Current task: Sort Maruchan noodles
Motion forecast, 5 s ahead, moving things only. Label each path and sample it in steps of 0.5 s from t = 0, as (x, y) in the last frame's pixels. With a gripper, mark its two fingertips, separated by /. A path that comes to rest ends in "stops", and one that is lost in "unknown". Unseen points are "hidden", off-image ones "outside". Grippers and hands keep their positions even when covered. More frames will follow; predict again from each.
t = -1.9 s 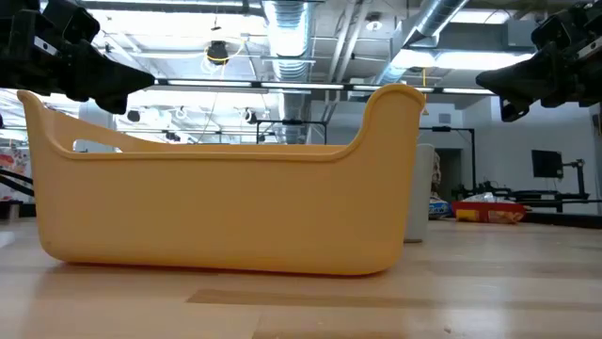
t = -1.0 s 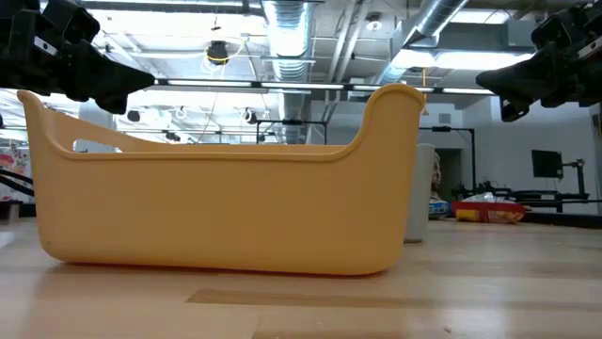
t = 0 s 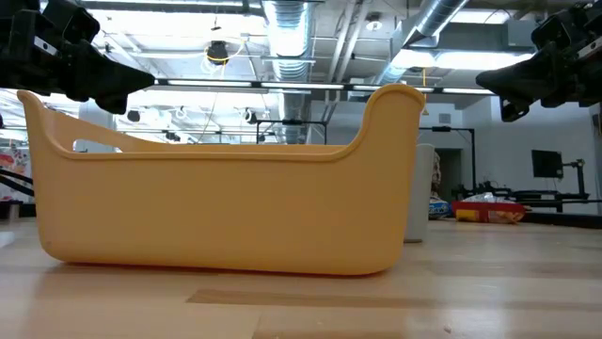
robot's left gripper: (151, 80)/(151, 80) (151, 80)/(151, 80) (151, 80)/(151, 80) (151, 79)/(151, 79) (151, 80)/(151, 80) (151, 80)/(151, 80) (153, 53)/(153, 53) (176, 106)/(177, 105) (159, 175)/(169, 178) (146, 198)/(157, 205) (150, 204)/(150, 204)

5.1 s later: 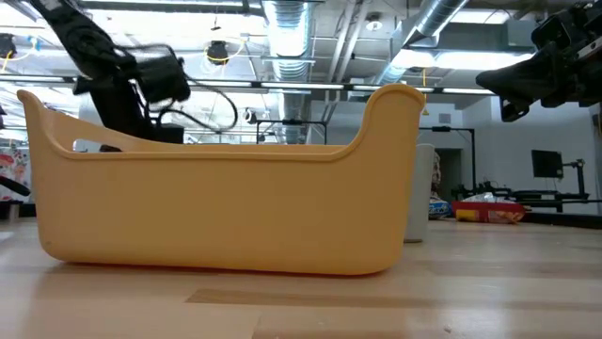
red Maruchan noodle packet: hidden hidden (200, 119) (266, 107) (266, 152) hidden hidden hidden hidden hidden hidden
robot's left gripper: (155, 196)/(155, 196) (170, 143)/(170, 143) (201, 92)/(201, 92) (261, 83)/(261, 83) (272, 130)/(272, 130) (272, 134)/(272, 138) (264, 113)/(265, 121) (230, 85)/(226, 77) (205, 24)/(195, 9) (206, 20)/(196, 6) (205, 26)/(196, 11)
robot's right gripper: (480, 80)/(477, 83) (480, 80)/(477, 83) (480, 80)/(477, 83) (480, 80)/(477, 83) (480, 80)/(477, 83) (480, 80)/(477, 83) (480, 80)/(477, 83) (480, 80)/(477, 83) (479, 41)/(477, 44) (455, 14)/(453, 17) (417, 110)/(419, 113)

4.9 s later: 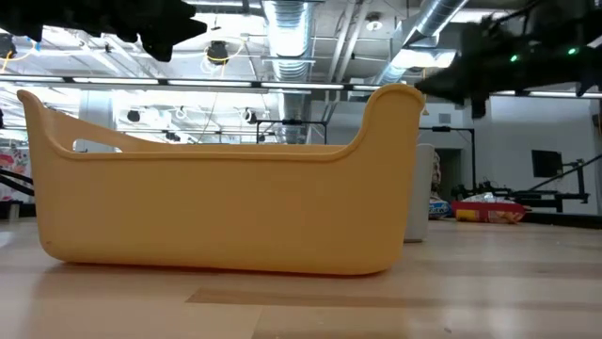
red Maruchan noodle packet: (489, 212) (489, 212) (489, 212) (493, 211) (483, 193) (416, 150) (342, 111) (308, 131) hidden hidden hidden
robot's left gripper: (205, 25)/(196, 11) (205, 25)/(196, 11) (205, 27)/(195, 12) (205, 28)/(195, 13) (205, 28)/(195, 13) (205, 27)/(195, 13) (205, 27)/(195, 13) (205, 28)/(195, 13) (206, 32)/(198, 19) (205, 42)/(198, 32) (205, 42)/(197, 31)
robot's right gripper: (414, 88)/(415, 91) (457, 168)/(477, 171) (474, 189)/(501, 190) (480, 203)/(499, 203) (477, 183)/(477, 183) (420, 108)/(420, 108) (346, 98)/(346, 98) (319, 117)/(319, 117) (318, 123)/(321, 124) (326, 98)/(333, 103) (346, 79)/(351, 88)

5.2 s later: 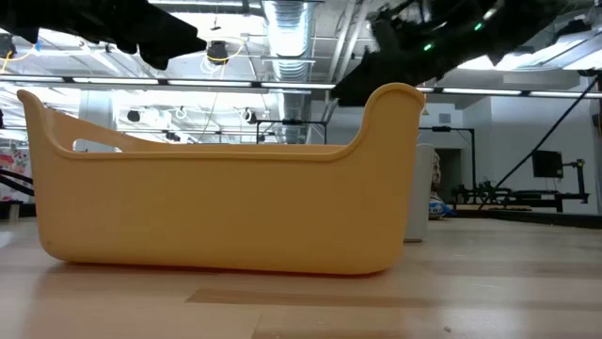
robot's right gripper: (329, 94)/(337, 103) (303, 141)/(304, 141) (308, 170)/(308, 170) (306, 155)/(306, 155) (286, 157)/(287, 157) (296, 142)/(296, 142) (340, 91)/(341, 91) (373, 97)/(374, 97) (375, 109)/(376, 110) stops

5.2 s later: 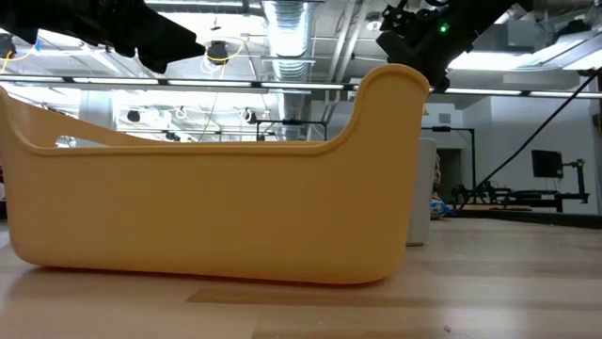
red Maruchan noodle packet: hidden hidden hidden hidden hidden hidden (6, 209) (13, 211) (17, 215) stops
robot's left gripper: (204, 48)/(196, 37) outside outside outside outside outside outside (12, 99)/(12, 99) (67, 89)/(67, 89) (20, 88)/(19, 88) (8, 59)/(8, 59)

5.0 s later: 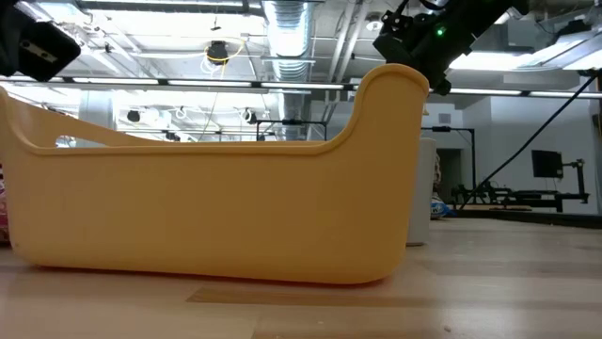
orange plastic bin: (215, 198) (215, 198) (215, 198) (215, 198) (219, 198) (224, 198) (229, 199) (236, 200) stops
red Maruchan noodle packet: (17, 215) (17, 215) (17, 215) (17, 215) (21, 214) (26, 213) (39, 202) (81, 148) hidden hidden hidden
robot's left gripper: (8, 59)/(8, 59) (3, 40)/(3, 40) outside (2, 55)/(2, 55) (13, 92)/outside (40, 161)/(4, 144) (47, 215)/(31, 217) (67, 141)/(67, 141) (199, 61)/(199, 61) (234, 82)/(234, 82) (164, 150)/(167, 149)
robot's right gripper: (374, 110)/(375, 110) (367, 104)/(368, 104) (361, 96)/(362, 96) (356, 89)/(357, 89) (354, 87)/(355, 87) (354, 85)/(355, 85) stops

